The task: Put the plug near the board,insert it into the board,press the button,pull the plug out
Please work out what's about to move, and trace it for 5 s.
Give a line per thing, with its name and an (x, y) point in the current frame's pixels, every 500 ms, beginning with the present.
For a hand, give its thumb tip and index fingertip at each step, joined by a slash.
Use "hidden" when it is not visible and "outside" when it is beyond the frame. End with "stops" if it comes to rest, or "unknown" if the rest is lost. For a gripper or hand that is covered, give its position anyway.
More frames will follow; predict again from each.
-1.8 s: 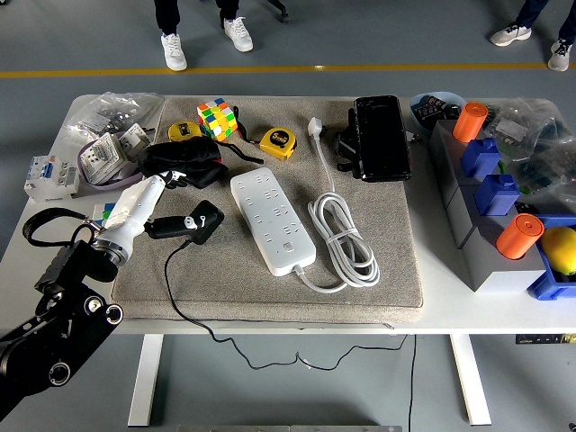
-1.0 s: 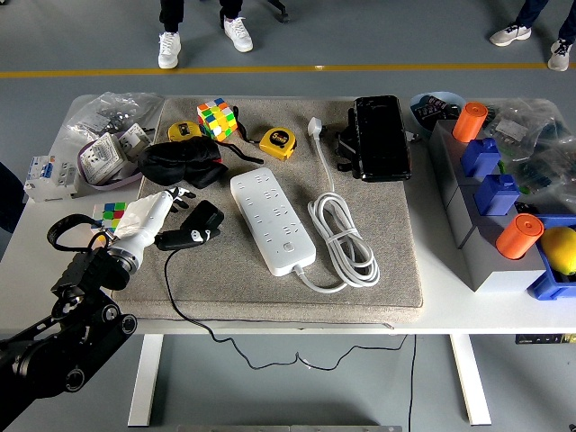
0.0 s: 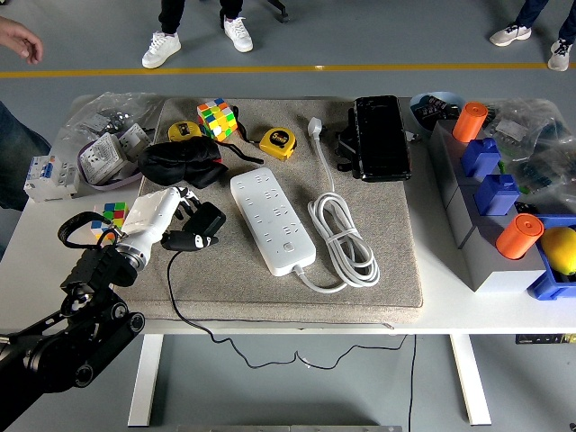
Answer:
black power adapter plug: (205, 223) (214, 216) (225, 211) (242, 210) (238, 203) (245, 205) (248, 210) (247, 215) (242, 216) stops
left robot hand: (218, 239)/(201, 207) (225, 233)/(211, 198) (235, 228)/(223, 192) (251, 227)/(242, 190) (247, 221)/(238, 184) (254, 224)/(245, 186) (256, 229)/(248, 191) (255, 233)/(248, 196) (250, 234)/(243, 198) stops
human hand with wristwatch: (26, 55)/(40, 61) (120, 118)/(145, 118) (196, 171)/(232, 167) (200, 177)/(240, 178) (200, 177)/(240, 178) (201, 176)/(240, 178) (202, 176)/(237, 177) (204, 176)/(235, 177) (206, 176)/(239, 180) stops

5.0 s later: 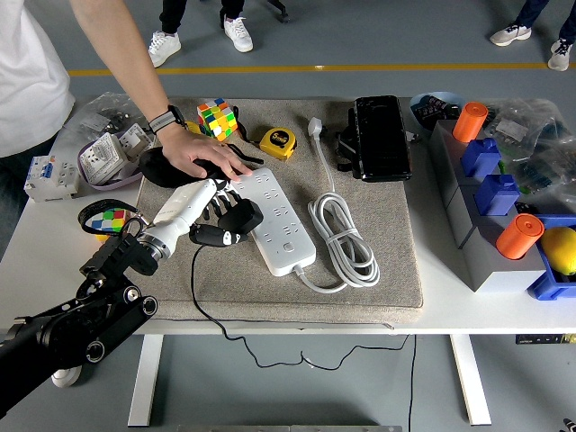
left robot hand: (248, 237)/(240, 201) (247, 238)/(239, 201) (252, 235)/(243, 196) (257, 224)/(245, 183) (255, 208)/(241, 167) (248, 212)/(231, 171) (245, 229)/(229, 187) (256, 238)/(243, 194) (260, 241)/(245, 204) (265, 242)/(251, 202) (274, 242)/(261, 199)

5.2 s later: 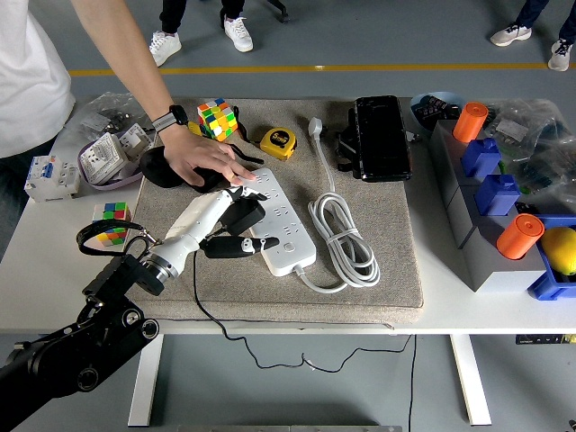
left robot hand: (279, 241)/(266, 198) (288, 241)/(276, 197) (292, 241)/(281, 197) (296, 237)/(284, 194) (298, 227)/(286, 184) (304, 203)/(293, 160) (302, 233)/(299, 200) (292, 264)/(304, 214) (291, 269)/(305, 219) (292, 285)/(307, 238) (286, 290)/(301, 245)

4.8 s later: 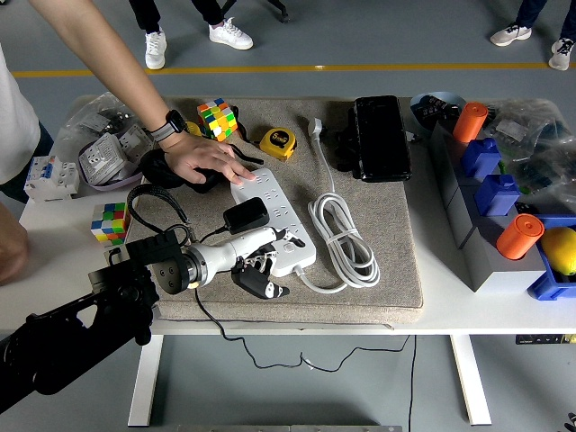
left robot hand: (289, 291)/(305, 245) (281, 289)/(296, 246) (276, 289)/(290, 247) (280, 285)/(293, 242) (289, 253)/(295, 215) (284, 203)/(278, 182) (268, 196)/(263, 181) (262, 191)/(257, 177) (269, 189)/(264, 175) (288, 217)/(288, 195) (294, 258)/(302, 227)

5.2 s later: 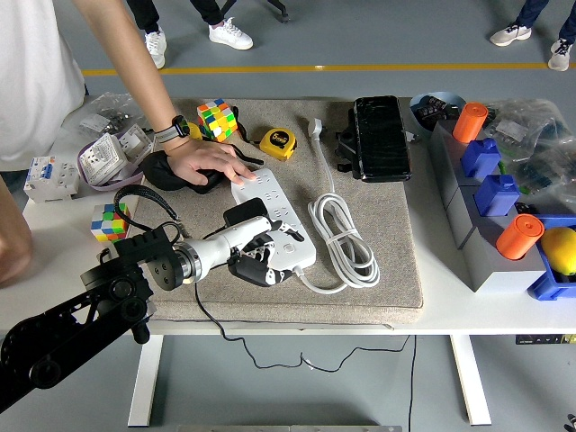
left robot hand: (292, 273)/(303, 239) (290, 286)/(303, 248) (285, 285)/(298, 249) (280, 285)/(293, 249) (279, 287)/(293, 250) (289, 273)/(300, 234) (288, 220)/(290, 189) (282, 214)/(274, 179) (284, 224)/(271, 175) (273, 226)/(258, 183) (268, 229)/(253, 190)

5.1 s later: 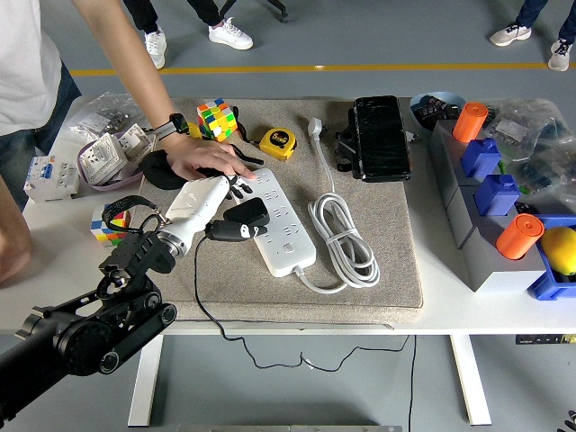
black power adapter plug: (246, 216) (246, 216) (246, 215) (247, 210) (223, 203) (206, 215) (204, 220) stops
left robot hand: (267, 229)/(252, 192) (262, 229)/(249, 196) (260, 229)/(249, 198) (262, 224)/(249, 193) (239, 215)/(226, 184) (220, 228)/(206, 199) (223, 226)/(205, 199) (226, 204)/(206, 174) (204, 168)/(187, 144) (154, 151)/(144, 147) (147, 149)/(139, 145)
human hand with wristwatch: (204, 181)/(239, 181) (204, 181)/(239, 181) (204, 181)/(239, 181) (199, 181)/(238, 179) (204, 181)/(242, 184) (206, 182)/(242, 184) (206, 182)/(242, 184) (151, 133)/(185, 135) outside outside outside

